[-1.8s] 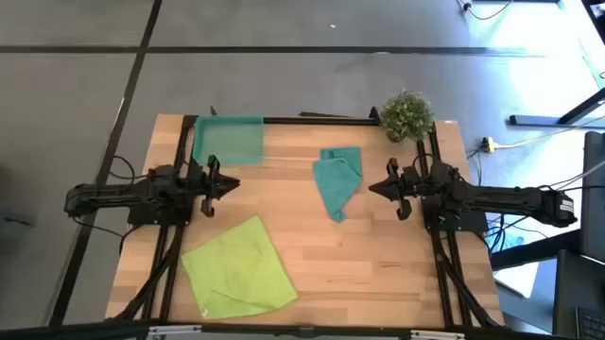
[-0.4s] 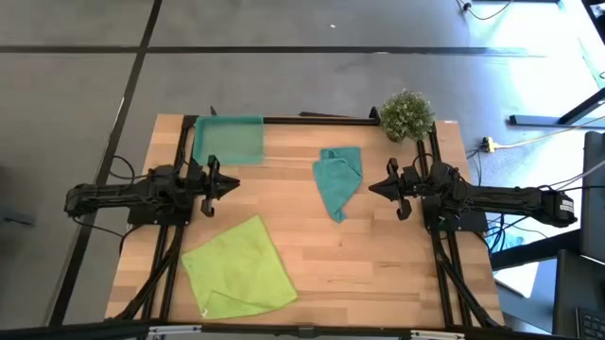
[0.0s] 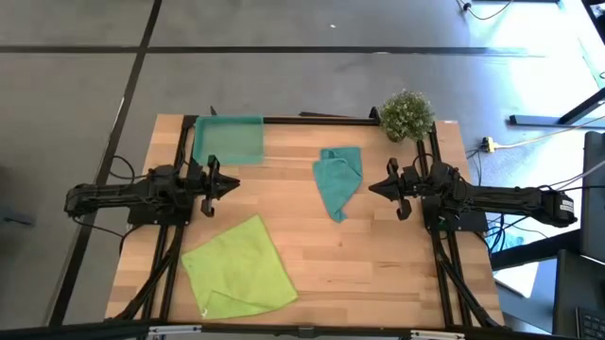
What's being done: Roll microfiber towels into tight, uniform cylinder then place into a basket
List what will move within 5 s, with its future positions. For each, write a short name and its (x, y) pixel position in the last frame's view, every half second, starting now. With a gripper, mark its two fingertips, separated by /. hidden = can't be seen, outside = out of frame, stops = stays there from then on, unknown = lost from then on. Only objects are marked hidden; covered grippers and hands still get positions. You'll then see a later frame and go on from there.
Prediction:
lime green microfiber towel: (237, 273) (237, 273) (237, 273) (237, 273) (237, 273) (237, 273) (242, 265) (250, 254) stops
robot's left gripper: (240, 182)/(240, 184) (240, 182)/(240, 184) (239, 181)/(239, 183) (234, 169)/(234, 169) (241, 212)/(241, 212) (255, 230)/(255, 230) (262, 227)/(262, 227) (276, 196)/(276, 196) (248, 216)/(248, 216) (230, 247)/(231, 249) (218, 261)/(221, 264)
robot's right gripper: (369, 188)/(368, 188) (368, 179)/(368, 179) (368, 178)/(368, 178) (368, 176)/(368, 176) (372, 178)/(372, 178) (375, 180)/(375, 180) (376, 185)/(376, 185) (372, 188)/(372, 188) (366, 191)/(366, 190) (359, 190)/(359, 189) (349, 213)/(349, 213)

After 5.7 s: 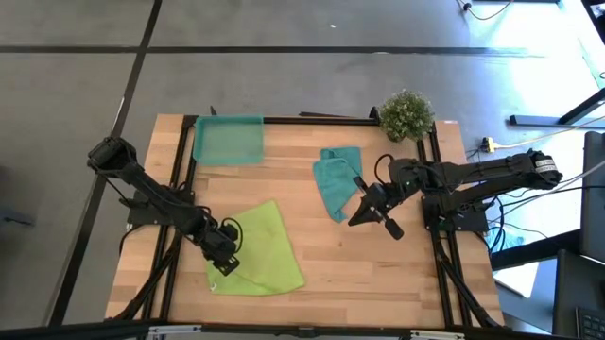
robot's right gripper: (349, 226)/(349, 225) (349, 226)/(349, 226) (349, 226)/(349, 226) (350, 226)/(349, 226) (350, 226)/(349, 226) (349, 226)/(349, 226) (346, 223)/(346, 223) (312, 231)/(312, 231) (277, 232)/(277, 231) (272, 220)/(272, 220) (273, 207)/(273, 207)

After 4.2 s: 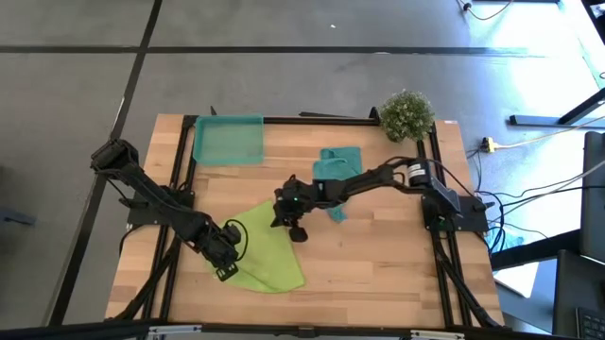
lime green microfiber towel: (252, 250) (253, 246) (254, 241) (254, 239) (254, 237) (254, 237) (254, 237) (254, 237) (254, 237) (253, 235) (251, 230)
robot's left gripper: (226, 261)/(226, 261) (226, 262)/(226, 262) (224, 277)/(224, 277) (224, 283)/(224, 283) (227, 281)/(227, 281) (228, 280)/(228, 280) (229, 280)/(229, 280) (228, 280)/(228, 280) (229, 280)/(229, 280) (229, 281)/(229, 281) (223, 267)/(223, 267)
robot's right gripper: (271, 226)/(271, 226) (272, 214)/(272, 214) (273, 205)/(273, 204) (274, 204)/(274, 203) (318, 244)/(317, 244) (315, 260)/(314, 259) (316, 261)/(312, 258) (312, 266)/(307, 263) (309, 260)/(304, 257) (308, 254)/(307, 254) (300, 247)/(299, 247)

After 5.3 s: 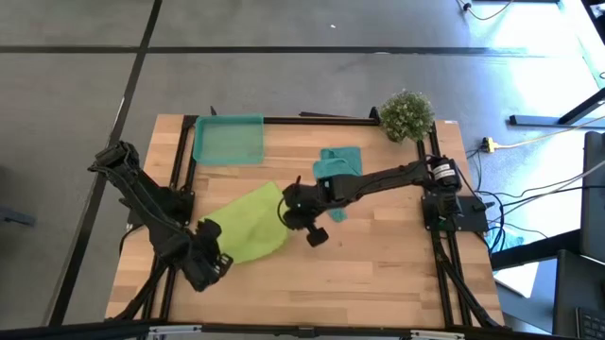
lime green microfiber towel: (249, 226) (250, 221) (248, 219) (248, 216) (248, 215) (249, 214) (253, 215) stops
robot's left gripper: (214, 252)/(214, 252) (202, 240)/(202, 240) (199, 234)/(199, 234) (197, 224)/(197, 224) (200, 217)/(201, 217) (207, 223)/(211, 224) (223, 236)/(227, 237) (239, 251)/(243, 254) (224, 245)/(228, 247) (232, 251)/(236, 253) (238, 249)/(242, 252)
robot's right gripper: (290, 227)/(290, 227) (279, 204)/(279, 204) (273, 187)/(273, 187) (269, 184)/(269, 184) (268, 184)/(268, 181) (268, 197)/(267, 189) (282, 212)/(281, 204) (282, 190)/(283, 182) (281, 213)/(280, 205) (278, 196)/(278, 188) (281, 226)/(277, 219)

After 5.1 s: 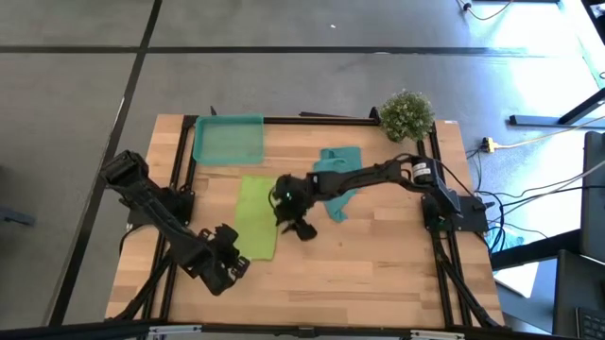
lime green microfiber towel: (256, 217) (256, 217) (256, 217) (256, 216) (253, 212) (257, 203) (259, 196) (261, 190) stops
robot's right gripper: (282, 236)/(277, 228) (276, 256)/(269, 250) (274, 259)/(267, 252) (270, 249)/(269, 249) (256, 228)/(256, 228) (264, 201)/(264, 200) (270, 188)/(270, 188) (269, 173)/(269, 173) (268, 178)/(268, 178) (267, 185)/(267, 185) (271, 181)/(271, 178)

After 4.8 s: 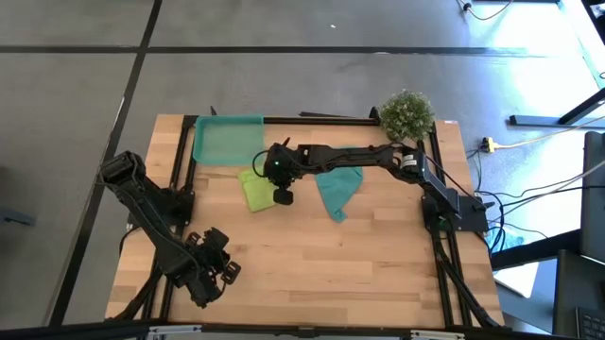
lime green microfiber towel: (262, 188) (262, 188) (264, 189) (266, 194) (265, 213) (264, 231) stops
robot's left gripper: (225, 253)/(229, 255) (225, 253)/(229, 255) (225, 253)/(229, 255) (226, 252)/(229, 255) (226, 252)/(229, 255) (227, 253)/(231, 256) (242, 253)/(245, 258) (255, 256)/(256, 261) (262, 250)/(264, 255) stops
robot's right gripper: (271, 181)/(271, 180) (270, 173)/(271, 166) (274, 197)/(274, 189) (288, 216)/(287, 209) (290, 248)/(288, 241) (287, 244)/(286, 242) stops

